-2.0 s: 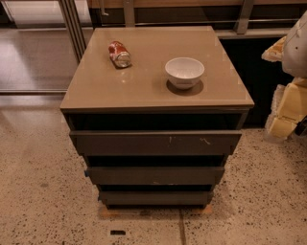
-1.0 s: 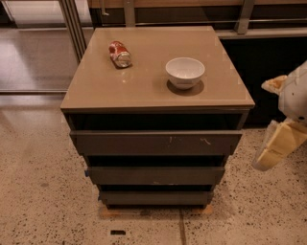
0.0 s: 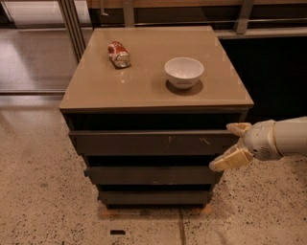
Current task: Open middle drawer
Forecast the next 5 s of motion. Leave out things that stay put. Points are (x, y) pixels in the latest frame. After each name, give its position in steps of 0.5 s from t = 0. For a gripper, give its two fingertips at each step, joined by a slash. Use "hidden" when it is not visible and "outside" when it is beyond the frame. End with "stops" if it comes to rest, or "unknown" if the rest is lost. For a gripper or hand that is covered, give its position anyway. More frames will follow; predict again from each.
robot gripper: (227, 126)/(211, 167) (221, 137)/(213, 155) (217, 144)/(216, 147) (215, 145)/(215, 148) (212, 143)/(211, 147) (211, 148)/(210, 152) (208, 162)/(206, 166) (202, 169)/(200, 173) (196, 175)/(194, 179) (192, 169)/(190, 173) (189, 165)/(187, 169)

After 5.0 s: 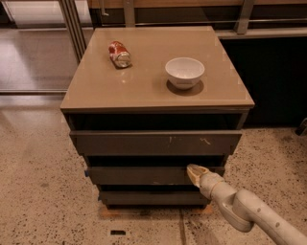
gray drawer: (155, 172) (155, 172) (155, 172) (155, 172) (155, 172) (155, 173) (155, 175) (155, 177) (155, 179) (155, 181) (155, 182)
robot gripper: (189, 165)/(187, 169) (188, 161)/(186, 165) (189, 157)/(186, 161) (190, 155)/(187, 159) (189, 155)/(187, 159) (190, 157)/(188, 161) (191, 159)/(189, 163) (192, 161)/(189, 165) (192, 168)/(189, 172) (191, 175)/(189, 178) (191, 178)/(189, 181)

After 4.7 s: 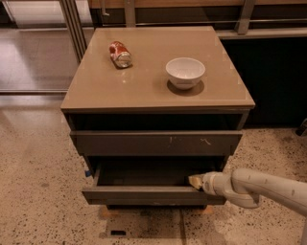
gray drawer: (155, 182) (155, 183) (155, 184) (155, 185) (155, 186) (156, 188) (156, 190) (156, 191) (156, 192) stops
robot gripper: (190, 176)/(189, 179) (191, 178)/(189, 182) (191, 182)/(189, 186) (191, 184)/(189, 189) (191, 187)/(189, 190) (193, 190)/(192, 194) (195, 194)/(194, 198) (195, 195)/(194, 199) stops

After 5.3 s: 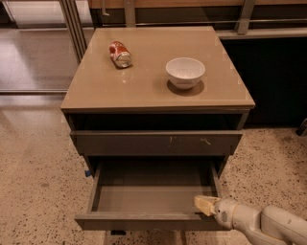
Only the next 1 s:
robot gripper: (196, 197)/(195, 201) (197, 197)/(192, 202) (200, 197)/(187, 203)

